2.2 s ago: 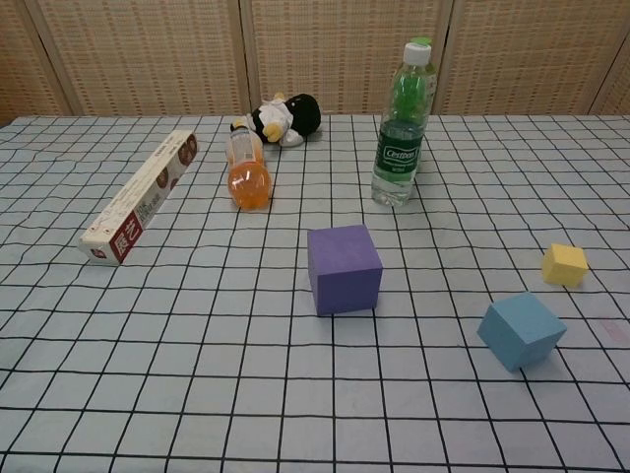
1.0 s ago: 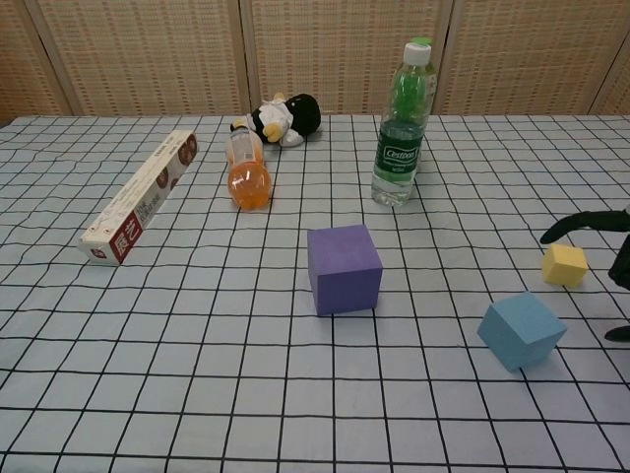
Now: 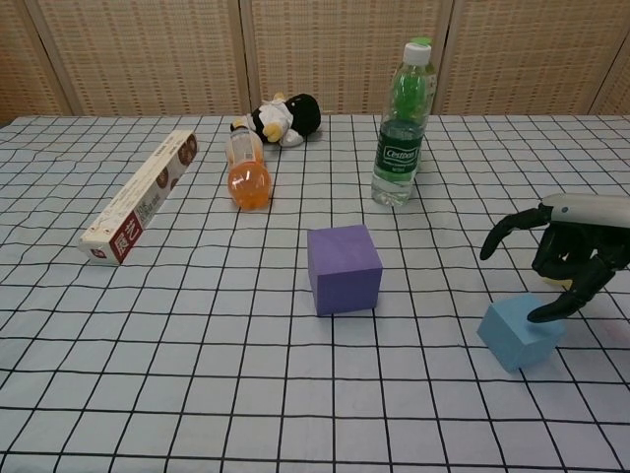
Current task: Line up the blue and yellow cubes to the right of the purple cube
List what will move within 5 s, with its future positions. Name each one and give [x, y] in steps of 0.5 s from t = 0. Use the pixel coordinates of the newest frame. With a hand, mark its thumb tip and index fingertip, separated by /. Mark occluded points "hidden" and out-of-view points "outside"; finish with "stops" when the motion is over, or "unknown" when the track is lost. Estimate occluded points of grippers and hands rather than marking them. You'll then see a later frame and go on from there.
blue cube: [521, 331] [521, 331] [523, 334] [520, 326] [490, 299] [446, 279] [422, 274] [409, 271] [402, 270] stops
black and silver robot hand: [528, 317]/[482, 258] [546, 332]/[493, 273] [550, 351]/[502, 296] [536, 347]/[505, 297] [498, 318]/[483, 271] [451, 297]/[444, 253] [426, 292]/[421, 249] [411, 289]/[407, 247] [402, 287]/[399, 246] stops

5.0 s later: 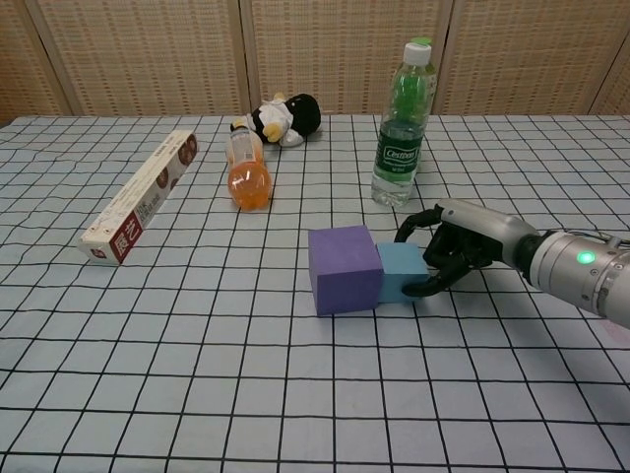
black and silver robot hand: [403, 290]/[397, 247] [416, 291]/[394, 231] [434, 285]/[414, 252] [437, 269]/[424, 264] [441, 276]/[431, 279] [435, 275]/[423, 278] [434, 279]/[418, 273] [450, 271]/[432, 257] [521, 258]/[502, 212] [590, 274]/[569, 224] [597, 287]/[579, 240]

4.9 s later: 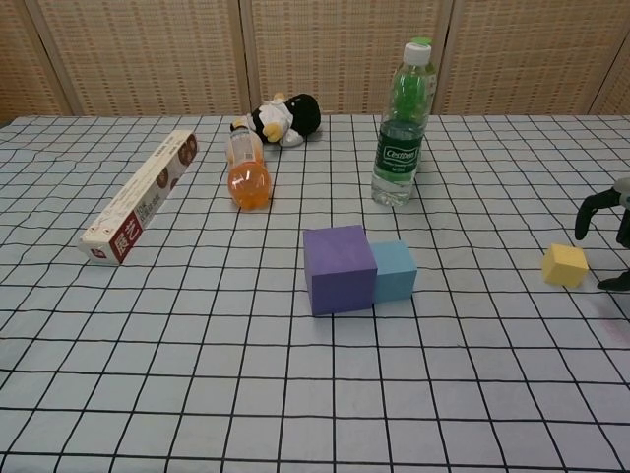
yellow cube: [564, 265] [565, 265] [569, 265] [564, 264] [563, 263] [562, 264] [543, 262] [479, 259] [448, 265] [433, 272] [431, 273]
black and silver robot hand: [597, 286]/[579, 238] [595, 287]/[581, 246] [594, 280]/[586, 251] [585, 272]/[576, 240] [577, 279]/[568, 246] [572, 279]/[568, 248] [553, 276]/[549, 245] [490, 274]/[485, 241] [458, 280]/[454, 247] [441, 286]/[438, 255] [438, 287]/[433, 256]

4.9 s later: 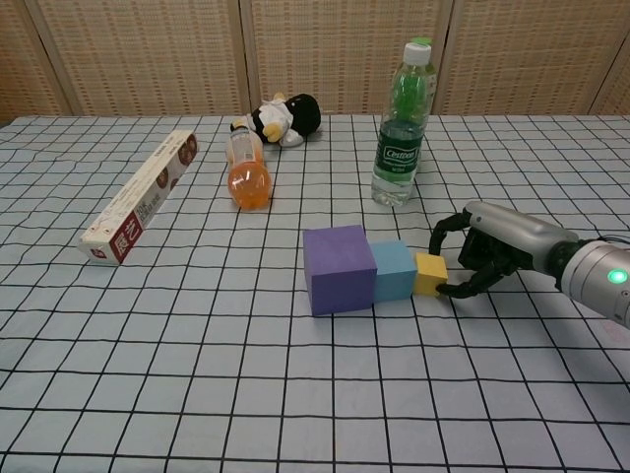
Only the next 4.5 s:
yellow cube: [428, 274] [449, 267] [452, 265] [453, 265] [453, 265] [452, 265] [446, 267] [434, 269] [425, 270] [420, 270]
black and silver robot hand: [436, 288]/[433, 257] [448, 281]/[433, 249] [460, 276]/[444, 242] [479, 269]/[462, 239] [498, 254]/[479, 245] [495, 257]/[476, 258] [482, 262]/[465, 262] [468, 269]/[452, 267] [457, 273]/[441, 269] [452, 274]/[436, 270]

